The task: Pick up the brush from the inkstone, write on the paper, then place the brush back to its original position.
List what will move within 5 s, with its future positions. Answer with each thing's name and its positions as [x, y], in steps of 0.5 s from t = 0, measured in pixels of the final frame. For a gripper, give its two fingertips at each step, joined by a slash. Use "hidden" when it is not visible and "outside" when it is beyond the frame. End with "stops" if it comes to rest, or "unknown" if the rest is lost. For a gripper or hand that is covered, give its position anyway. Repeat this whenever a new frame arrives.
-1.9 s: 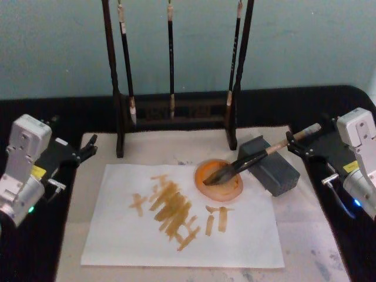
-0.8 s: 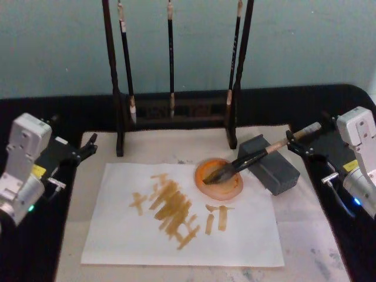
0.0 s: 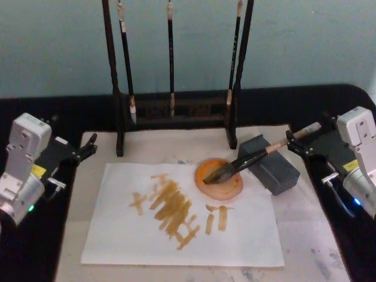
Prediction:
robot's right gripper: [288, 131]/[322, 111] [288, 129]/[323, 110] [295, 135]/[331, 124] [296, 144]/[325, 148] [291, 137]/[311, 151] [287, 128]/[302, 146] [280, 125]/[294, 144] [280, 122]/[294, 141] [277, 120]/[291, 138] [273, 121]/[288, 138] [270, 122]/[285, 138]

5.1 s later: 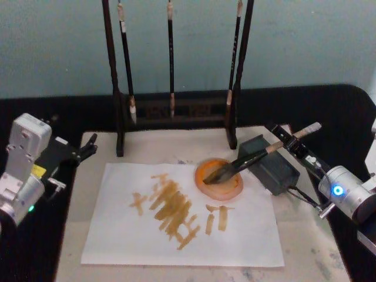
large calligraphy brush: [263, 154] [263, 154] [262, 151] [262, 150] [261, 144] [259, 132] [256, 126] [257, 147] [255, 159] [252, 165] [249, 169]
robot's right gripper: [270, 122]/[285, 138] [271, 123]/[283, 136] [276, 128]/[280, 133] [277, 129]/[280, 132] [275, 122]/[278, 125] [270, 104]/[273, 106] [260, 101]/[265, 100] [255, 126]/[259, 123] [253, 139]/[258, 135] [248, 145]/[253, 141] [242, 151]/[247, 146]

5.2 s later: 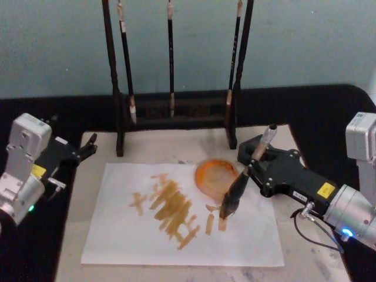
large calligraphy brush: [247, 170] [251, 173] [256, 177] [262, 174] [268, 168] [280, 139] [287, 119] [279, 122] [270, 129] [267, 134] [266, 141]
robot's right gripper: [241, 151]/[246, 146] [245, 153]/[250, 148] [249, 157]/[254, 152] [255, 158]/[260, 153] [262, 150]/[268, 144] [284, 111]/[289, 108] [299, 91]/[303, 92] [292, 100]/[294, 102] [285, 109]/[286, 112] [283, 113]/[285, 116] [282, 119]/[283, 122]

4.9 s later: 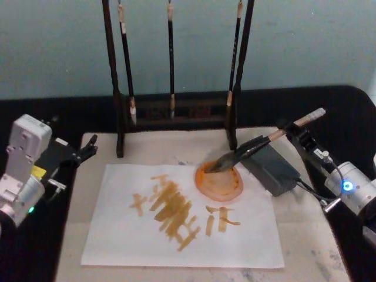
robot's right gripper: [282, 119]/[283, 122] [282, 121]/[283, 125] [280, 119]/[282, 122] [278, 120]/[279, 123] [277, 123]/[279, 126] [278, 126]/[279, 129] [280, 125]/[281, 128] [279, 124]/[280, 127] [277, 123]/[279, 126] [275, 120]/[280, 127] [273, 116]/[282, 131]

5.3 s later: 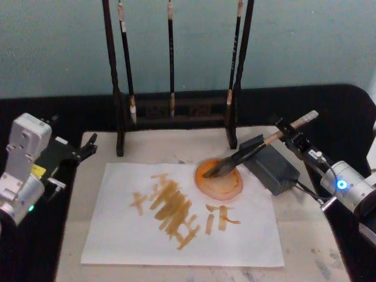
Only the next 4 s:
robot's right gripper: [273, 116]/[283, 132] [282, 122]/[294, 138] [290, 134]/[307, 146] [266, 135]/[298, 132] [255, 144]/[290, 130] stops

